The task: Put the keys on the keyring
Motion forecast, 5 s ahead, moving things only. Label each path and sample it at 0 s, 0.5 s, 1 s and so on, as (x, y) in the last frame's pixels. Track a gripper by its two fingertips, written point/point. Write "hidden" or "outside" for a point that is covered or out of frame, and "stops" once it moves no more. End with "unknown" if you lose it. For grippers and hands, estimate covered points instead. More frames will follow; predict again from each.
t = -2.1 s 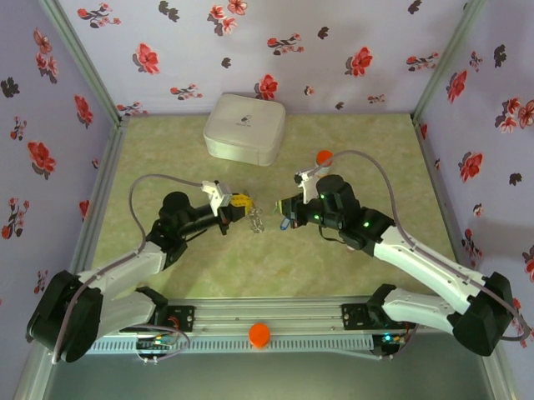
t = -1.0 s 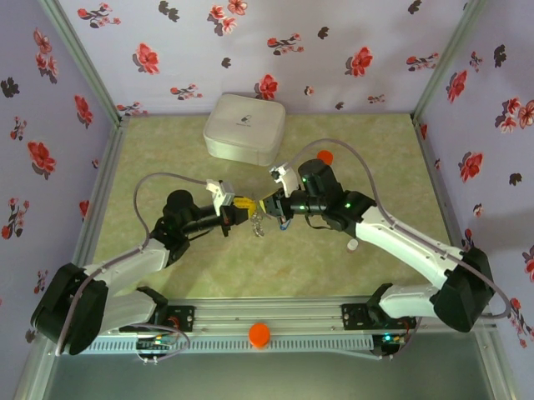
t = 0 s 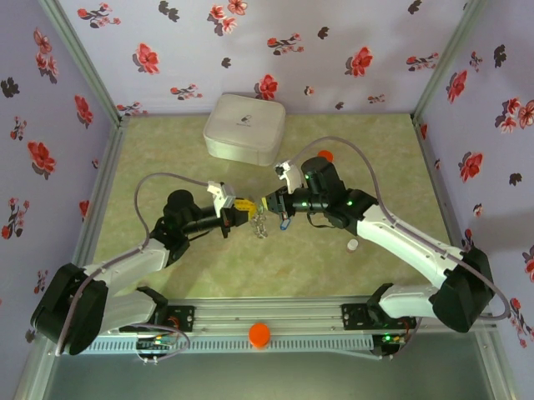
metal keyring holder with rings: (259, 220) (259, 220) (259, 221) (259, 222) (259, 226) (260, 229) (261, 232) (262, 235) (263, 231) (261, 226) (264, 230)
key with green tag: (261, 208) (261, 212) (262, 215) (262, 219) (263, 223) (263, 225) (264, 228) (264, 231) (265, 228) (264, 226) (267, 231)
robot's left gripper: (257, 207)/(257, 208) (257, 207)/(257, 207) (257, 207)/(257, 208) (258, 210)/(258, 211) (260, 214)/(260, 214) (260, 215)/(260, 216) (260, 213)/(261, 220) (261, 223)/(261, 223) stops
robot's right gripper: (265, 200)/(265, 199) (263, 205)/(265, 204) (273, 197)/(280, 191) (266, 214)/(269, 206) (261, 213)/(262, 209) (261, 215)/(262, 212) (261, 218)/(262, 217) (263, 223)/(263, 222) (266, 225)/(268, 214) (265, 223)/(267, 218) (271, 223)/(274, 213)

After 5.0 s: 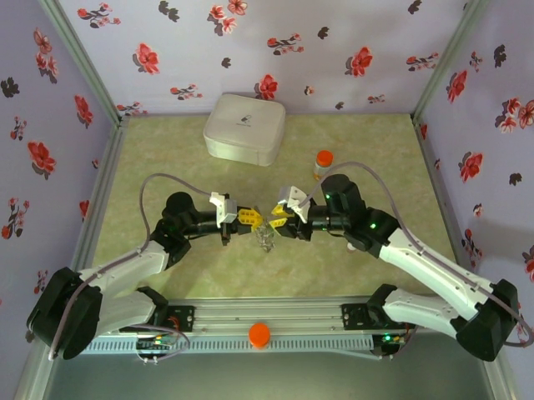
robot's left gripper: (263, 219)/(263, 220) (263, 221)/(263, 221) (262, 216)/(263, 224) (260, 219)/(261, 226) (261, 224)/(261, 227) (261, 229)/(261, 229) (263, 224)/(263, 225) (263, 222)/(263, 223) (261, 215)/(263, 228) stops
robot's right gripper: (272, 223)/(274, 213) (266, 221)/(268, 216) (266, 222)/(266, 222) (269, 225)/(269, 224) (266, 228)/(266, 227) (264, 229)/(264, 229) (268, 227)/(271, 215) (264, 224)/(265, 217) (265, 222)/(265, 222) (263, 226)/(263, 226) (262, 229)/(262, 228)

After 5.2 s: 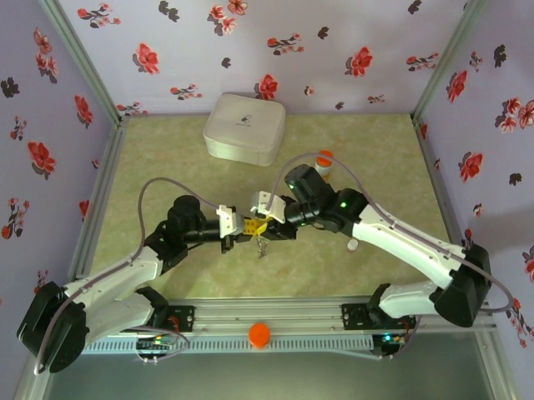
robot's right gripper: (259, 231)/(260, 222) (269, 225)/(271, 215) (270, 220)/(271, 219) (268, 222)/(269, 221) (270, 225)/(273, 215) (265, 227)/(266, 223) (267, 224)/(267, 223) (268, 225)/(268, 224) (266, 228)/(266, 227) (279, 228)/(281, 220) (271, 230)/(272, 223)

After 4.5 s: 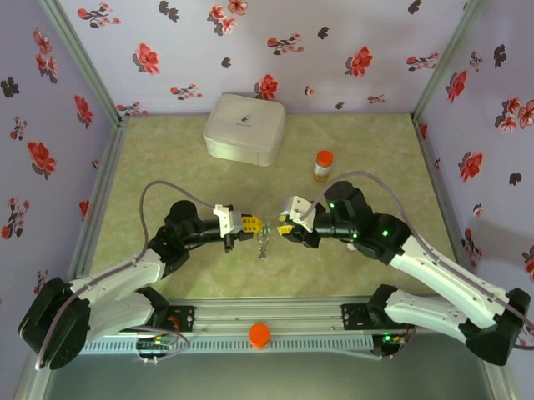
robot's right gripper: (279, 228)/(281, 220) (271, 230)/(272, 223) (272, 228)/(273, 225) (273, 228)/(273, 227) (273, 231)/(273, 229) (272, 232)/(274, 225) (269, 229)/(269, 228) (270, 228)/(270, 227) (268, 230)/(268, 229) (270, 230)/(270, 229) (265, 232)/(265, 231)

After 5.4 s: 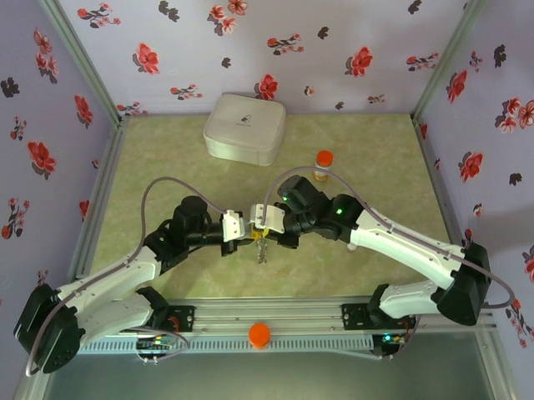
robot's right gripper: (265, 232)/(265, 231) (270, 229)/(271, 221) (271, 231)/(272, 223) (268, 227)/(268, 226) (266, 230)/(266, 229) (270, 228)/(271, 222) (273, 229)/(275, 224) (274, 228)/(274, 227) (274, 232)/(275, 226) (270, 232)/(272, 225) (269, 229)/(269, 229)

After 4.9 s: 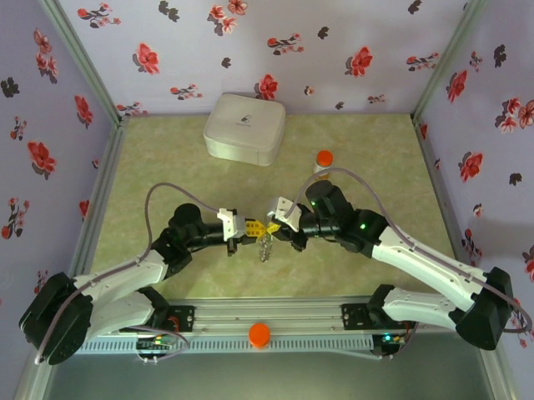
robot's right gripper: (269, 229)/(269, 229) (270, 230)/(270, 229) (269, 231)/(270, 226) (276, 231)/(278, 224) (275, 230)/(276, 227) (274, 228)/(274, 227) (272, 228)/(274, 223) (278, 242)/(281, 233) (270, 240)/(272, 232) (269, 238)/(272, 228) (268, 234)/(269, 230)

